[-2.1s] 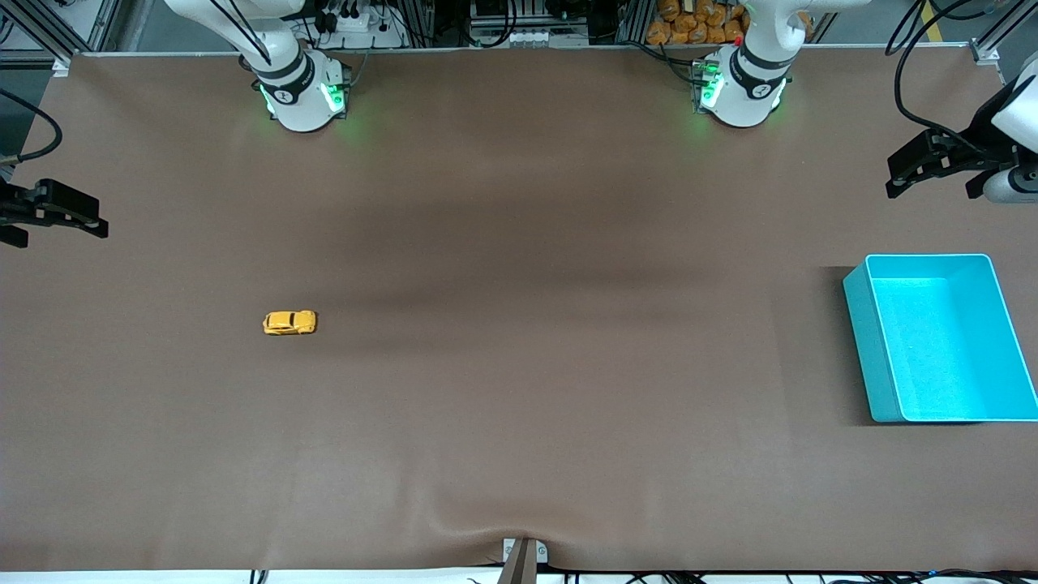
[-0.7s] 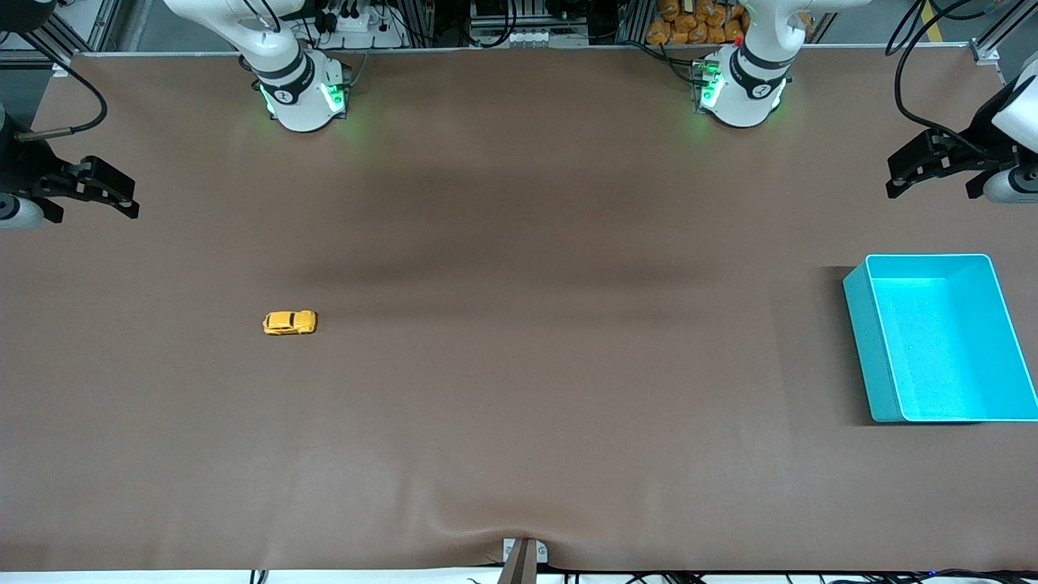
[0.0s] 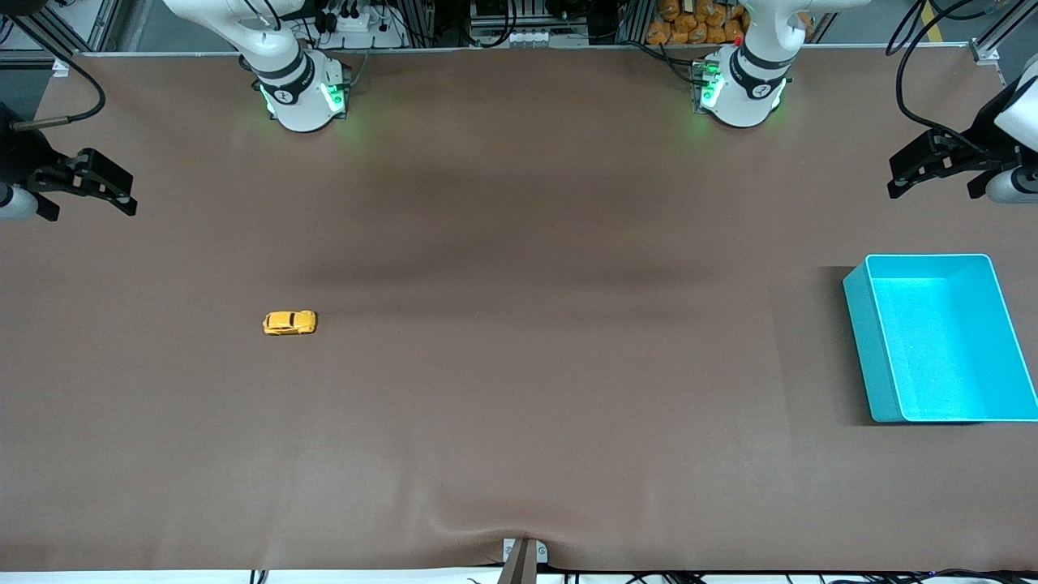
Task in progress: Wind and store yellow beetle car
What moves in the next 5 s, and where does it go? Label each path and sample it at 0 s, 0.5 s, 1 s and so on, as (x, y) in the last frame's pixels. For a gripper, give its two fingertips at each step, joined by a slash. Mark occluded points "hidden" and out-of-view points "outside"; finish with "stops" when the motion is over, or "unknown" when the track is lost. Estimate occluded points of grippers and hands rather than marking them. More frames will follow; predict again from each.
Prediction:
robot's left gripper: (895, 192)/(968, 191) (899, 192)/(972, 191) (898, 192)/(972, 191) (898, 192)/(972, 191) (892, 192)/(965, 192) (893, 192)/(966, 192) (929, 194)/(1002, 190) (936, 194)/(1009, 188) (935, 194)/(1008, 188) stops
robot's right gripper: (60, 214)/(131, 209) (65, 214)/(137, 208) (70, 215)/(142, 208) (70, 215)/(142, 208) (66, 215)/(139, 208) (65, 215)/(138, 208) (65, 205)/(136, 198) (62, 202)/(131, 196) (66, 201)/(134, 194) (70, 201)/(139, 194) (80, 201)/(149, 193)

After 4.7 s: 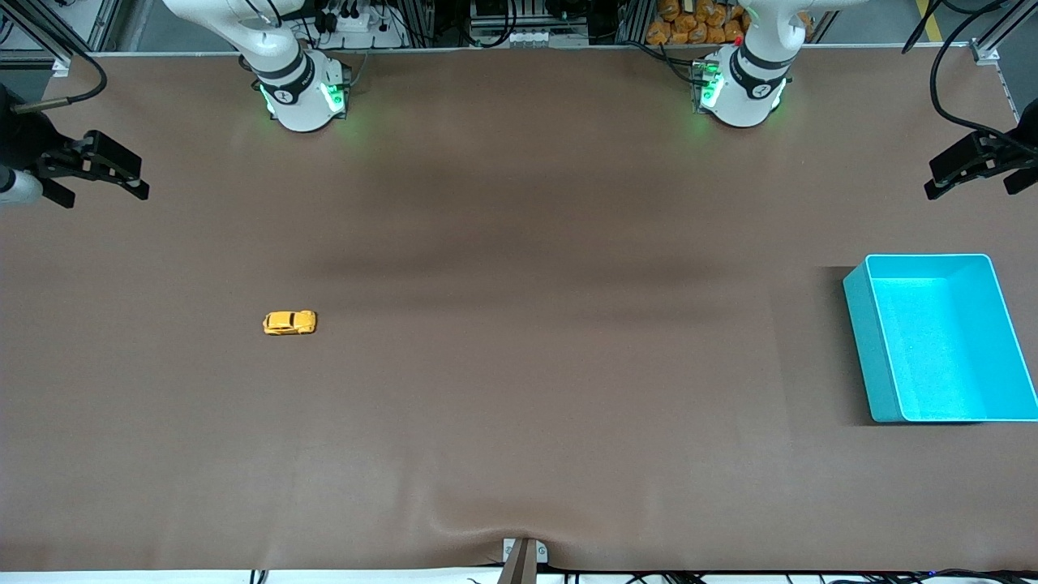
robot's left gripper: (932, 193)/(1005, 188) (924, 192)/(996, 188) (909, 190)/(978, 189) (923, 195)/(990, 191) (907, 200)/(973, 197) (867, 194)/(937, 196) (867, 193)/(938, 195) (865, 193)/(935, 195) (866, 193)/(936, 196) (881, 195)/(951, 196) (879, 195)/(950, 196)
robot's right gripper: (76, 201)/(144, 193) (81, 201)/(149, 193) (86, 201)/(154, 192) (97, 201)/(165, 190) (97, 201)/(166, 190) (96, 201)/(165, 190) (70, 206)/(138, 199) stops

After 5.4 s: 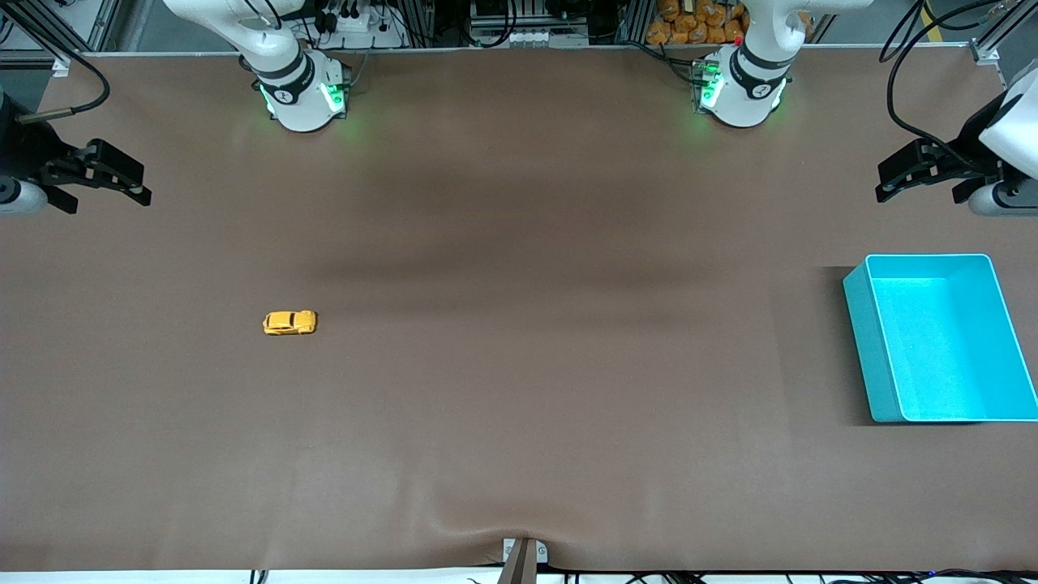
robot's right gripper: (79, 207)/(146, 199) (83, 207)/(151, 198) (80, 205)/(149, 196) (79, 204)/(149, 194) (82, 204)/(152, 194) (89, 204)/(159, 193) (70, 204)/(141, 196) (35, 196)/(105, 193) (40, 196)/(110, 193) (54, 198)/(124, 192) (133, 222)/(199, 210)

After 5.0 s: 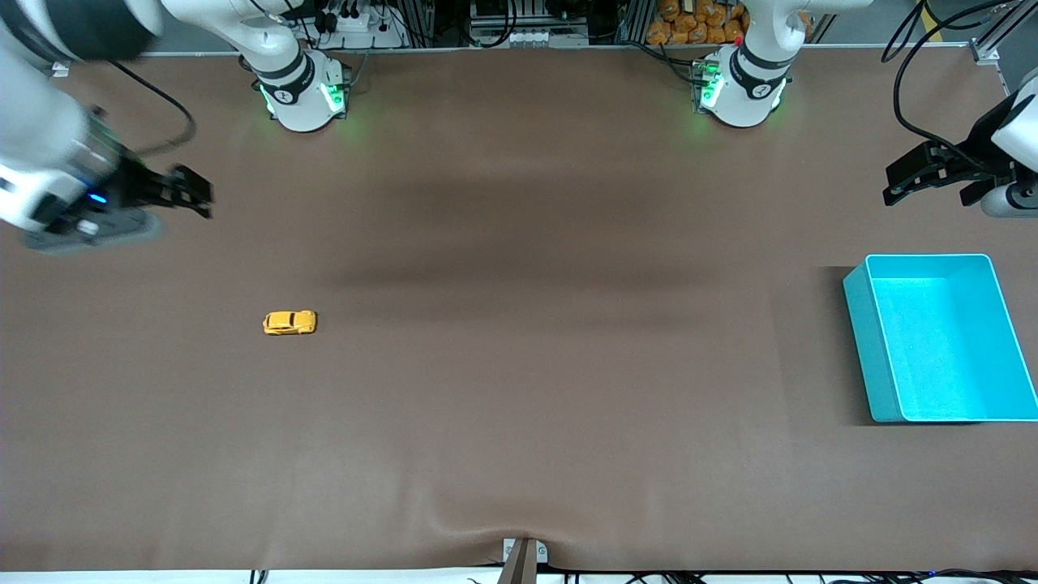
yellow beetle toy car: (289, 323) (289, 323) (289, 323) (289, 323) (289, 323) (289, 323) (289, 323) (287, 323) (280, 323) (266, 323) (242, 323)
robot's left gripper: (890, 199)/(960, 199) (891, 200)/(962, 200) (905, 209)/(975, 206) (909, 210)/(978, 207) stops
robot's right gripper: (143, 226)/(207, 213) (209, 284)/(256, 257) (232, 319)/(256, 279) (258, 328)/(276, 288) (275, 334)/(284, 295) (285, 333)/(290, 306) (287, 331)/(290, 313) (285, 331)/(289, 313) (276, 331)/(280, 314) (266, 331)/(271, 314) (240, 332)/(245, 314)

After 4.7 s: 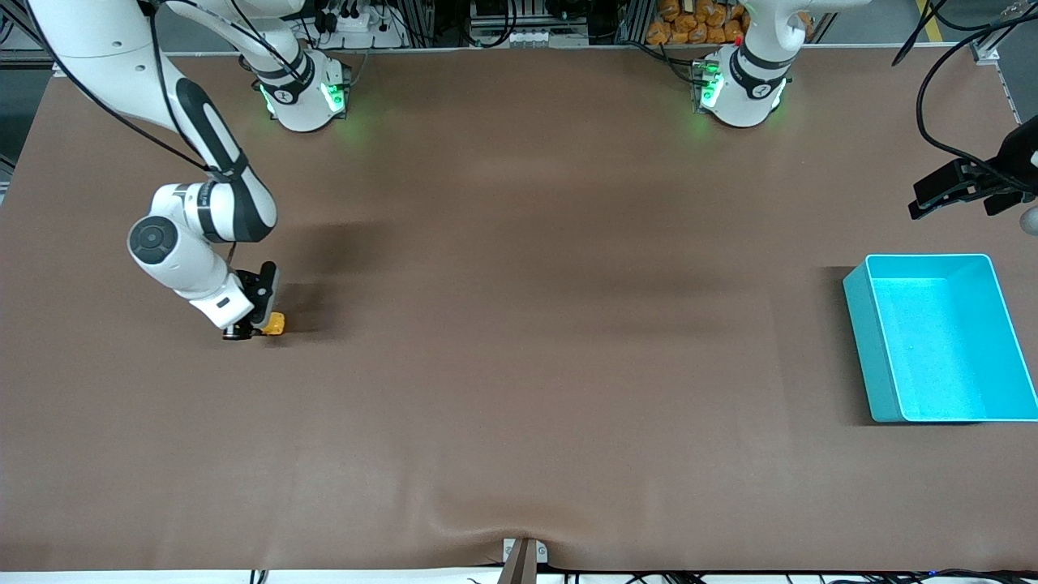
yellow beetle toy car: (258, 323) (228, 323) (213, 322) (272, 325) (429, 341) (674, 352) (829, 352) stops
robot's left gripper: (916, 213)/(985, 209) (915, 214)/(983, 210) (915, 214)/(984, 210) (915, 214)/(984, 210) (920, 215)/(988, 210) (922, 216)/(990, 210) (922, 216)/(990, 211) (915, 226)/(981, 220) (885, 284)/(946, 279) (864, 326)/(915, 312) (850, 335)/(890, 309)
robot's right gripper: (256, 331)/(260, 314) (219, 331)/(224, 314) (204, 331)/(209, 311) (170, 342)/(176, 299) (141, 351)/(147, 304) (80, 363)/(93, 309) (30, 349)/(55, 289) (16, 317)/(66, 254) (32, 279)/(93, 228) (70, 241)/(132, 200) (63, 216)/(127, 181)

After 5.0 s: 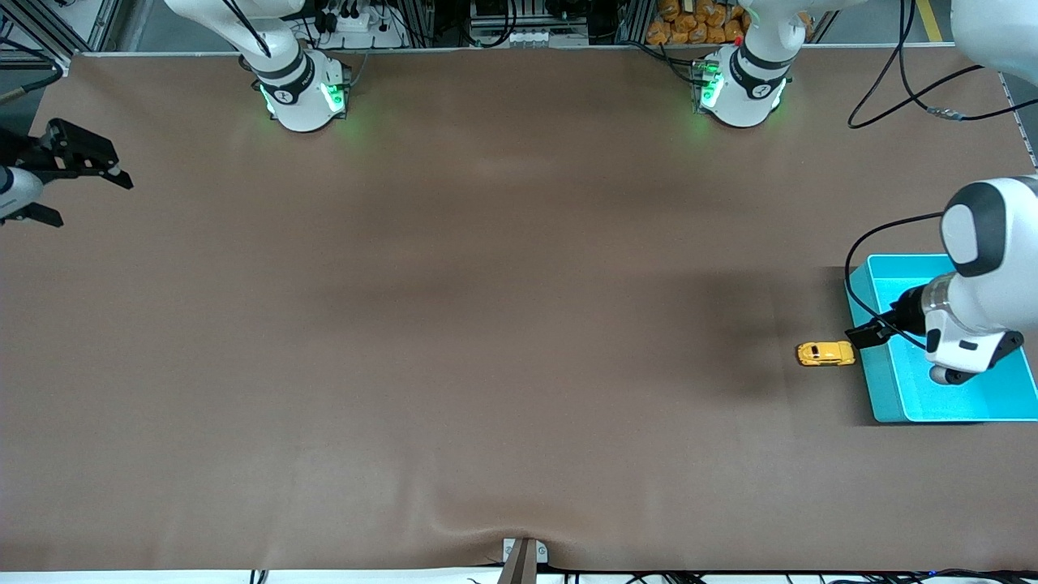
yellow beetle toy car: (826, 352) (826, 352) (826, 352) (826, 351) (826, 349) (822, 355) (831, 351) (887, 340) (946, 325) (964, 318) (946, 328)
robot's left gripper: (851, 335)/(892, 310) (845, 334)/(871, 298) (844, 359)/(848, 316) (837, 370)/(832, 327) (834, 370)/(829, 330) (827, 365)/(825, 345) (822, 371)/(825, 350) (884, 353)/(894, 334) (953, 334)/(971, 321) (951, 322)/(972, 316) (930, 337)/(953, 335)
robot's right gripper: (64, 218)/(128, 183) (74, 192)/(138, 165) (102, 183)/(163, 159) (66, 184)/(134, 162) (28, 201)/(100, 184) (28, 208)/(100, 190) (36, 207)/(106, 196) (36, 207)/(106, 197) (33, 211)/(104, 201) stops

